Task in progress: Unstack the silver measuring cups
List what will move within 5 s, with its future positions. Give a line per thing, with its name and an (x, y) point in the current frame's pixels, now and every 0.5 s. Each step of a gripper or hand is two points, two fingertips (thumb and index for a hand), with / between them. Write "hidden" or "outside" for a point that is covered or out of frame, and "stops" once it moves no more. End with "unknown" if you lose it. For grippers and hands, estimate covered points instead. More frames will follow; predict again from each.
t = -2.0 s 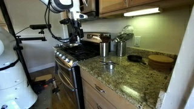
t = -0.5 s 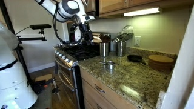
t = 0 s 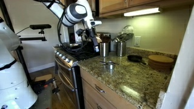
light wooden stool: hidden hidden hidden hidden hidden hidden hidden hidden hidden (70, 39) (57, 44)
gripper: (98, 51)/(96, 50) (107, 53)/(107, 50) (114, 55)/(116, 52) (110, 55)/(114, 54) (108, 55)/(113, 55) (109, 57)/(115, 58) (108, 62)/(115, 63) (109, 62)/(116, 63) (110, 62)/(117, 63) (110, 64)/(117, 65) (112, 66)/(116, 67)

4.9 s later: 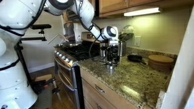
small silver measuring cup: (112, 63) (112, 63) (112, 63) (113, 63) (115, 62) (117, 62) (116, 63) (115, 65) (114, 68) (115, 69) (115, 70)
light wooden stool: (59, 42) (46, 57) (40, 67) (38, 69) (37, 70) (37, 70) (38, 71) (39, 71) stops
hand on the left: (62, 37)/(60, 38) (44, 48)/(42, 49) (34, 59)/(32, 59) (31, 63)/(29, 64) (30, 64)/(29, 65) (31, 63)/(30, 64) (29, 56)/(28, 56) (26, 47)/(25, 45) (24, 38)/(22, 35) (28, 58)/(28, 60) (29, 57)/(31, 58)
hand on the right: (65, 38)/(65, 40) (50, 49)/(51, 51) (41, 59)/(42, 61) (38, 62)/(39, 64) outside outside outside outside (47, 62)/(48, 64) (35, 53)/(33, 55) (29, 57)/(27, 58)
gripper: (112, 66)/(116, 67) (113, 67)/(115, 67) (114, 67)/(115, 67) (115, 66)/(116, 66) (118, 65)/(118, 65) (120, 64)/(120, 64) (118, 66)/(119, 66) (115, 69)/(116, 69) (115, 71)/(116, 71) (116, 73)/(116, 73) (115, 74)/(116, 74)

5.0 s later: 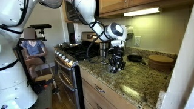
gripper: (115, 74)/(116, 74) (116, 74)/(116, 74) (115, 75)/(116, 75) (113, 74)/(118, 75) (111, 72)/(120, 74) (110, 72)/(120, 74) (110, 70)/(120, 72) (109, 69)/(120, 71) (108, 68)/(118, 70) (107, 68)/(117, 70) (106, 70)/(114, 72)

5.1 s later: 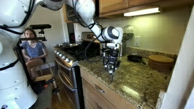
small silver measuring cup: (112, 73) (112, 73) (113, 72) (116, 69) (117, 67) (117, 69) (119, 71) (120, 72) (120, 73) (119, 74) (119, 74)
gripper: (106, 71)/(114, 72) (108, 72)/(111, 73) (109, 72)/(111, 73) (111, 69)/(113, 70) (113, 67)/(115, 67) (113, 70)/(116, 70) (115, 71)/(117, 71) (116, 72)/(119, 72) (116, 72)/(121, 73) (114, 71)/(123, 71) (116, 68)/(125, 69)

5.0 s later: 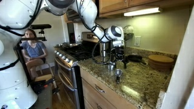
gripper: (116, 68)/(125, 69) (115, 63)/(124, 63) (109, 57)/(119, 59) (103, 54)/(112, 56) (99, 54)/(109, 56) (97, 54)/(107, 57) (97, 54)/(107, 57) (97, 56)/(106, 59) (97, 59)/(106, 62) (101, 60)/(110, 62) (97, 62)/(105, 65)

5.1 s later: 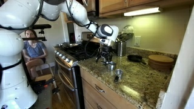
gripper: (97, 63)/(105, 66) (97, 63)/(105, 67) (98, 64)/(105, 67) (100, 66)/(107, 70) (102, 69)/(106, 71) (102, 67)/(108, 70) (103, 66)/(110, 70) (103, 67)/(109, 70) (105, 69)/(107, 70) stops

